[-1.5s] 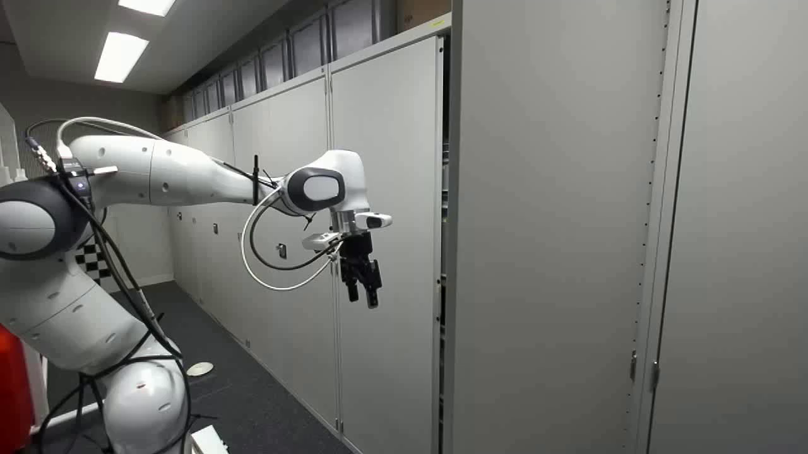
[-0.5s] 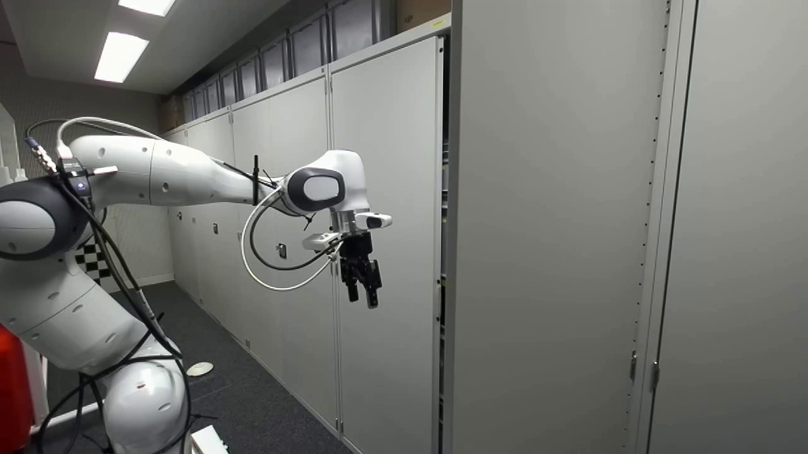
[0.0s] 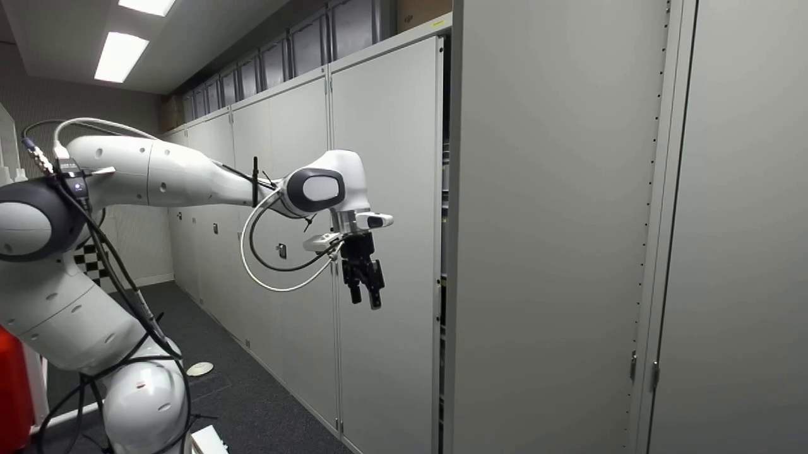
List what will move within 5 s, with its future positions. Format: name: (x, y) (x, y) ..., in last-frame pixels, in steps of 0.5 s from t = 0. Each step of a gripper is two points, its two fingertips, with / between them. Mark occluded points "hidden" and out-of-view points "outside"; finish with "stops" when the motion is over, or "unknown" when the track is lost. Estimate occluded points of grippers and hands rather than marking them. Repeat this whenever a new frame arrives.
gripper: (377, 309)/(359, 304) (377, 311)/(360, 305) (360, 301)/(349, 296) (350, 297)/(343, 294) (344, 297)/(340, 296) (339, 300)/(340, 299) (341, 305)/(346, 304) (346, 313)/(353, 310) (352, 319)/(357, 313) (352, 335)/(356, 324) (356, 341)/(358, 327)

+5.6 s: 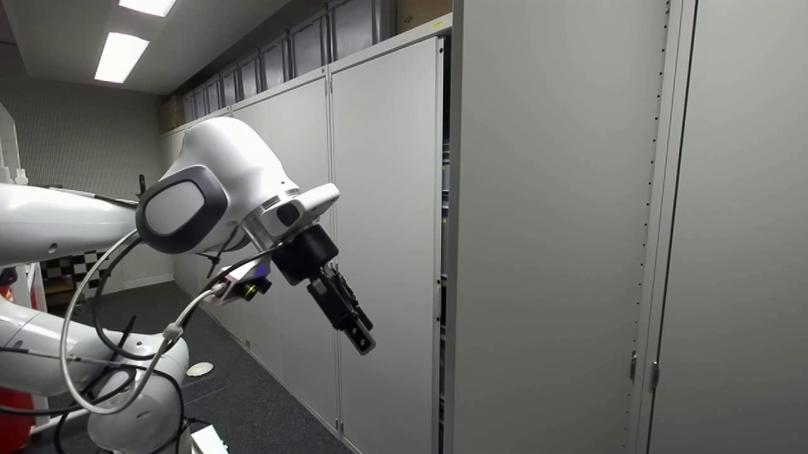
gripper: (372, 351)/(369, 333) (384, 356)/(378, 335) (399, 362)/(389, 340) (411, 357)/(400, 336) (422, 353)/(411, 334) (433, 354)/(417, 336) (446, 356)/(425, 337) (460, 337)/(435, 323) (471, 323)/(441, 312) (474, 313)/(443, 304) (476, 310)/(443, 301)

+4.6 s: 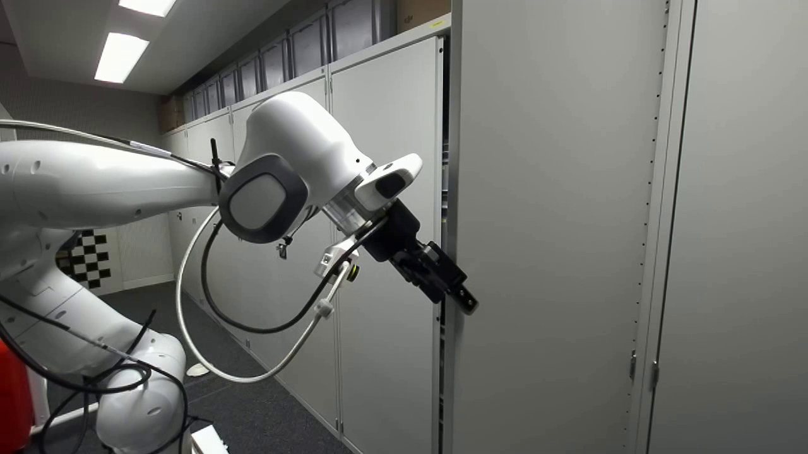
grey metal cabinet door: (550, 227) (550, 227) (550, 227) (547, 227) (545, 227) (542, 227) (539, 227) (536, 227) (532, 227) (528, 227) (525, 227)
gripper: (475, 311)/(443, 302) (476, 310)/(443, 301) (475, 308)/(442, 300) (471, 299)/(438, 292) (465, 297)/(433, 291) (457, 293)/(426, 288) (451, 282)/(420, 279) (446, 274)/(416, 273) (439, 270)/(409, 270) (430, 266)/(400, 266) (420, 259)/(391, 260)

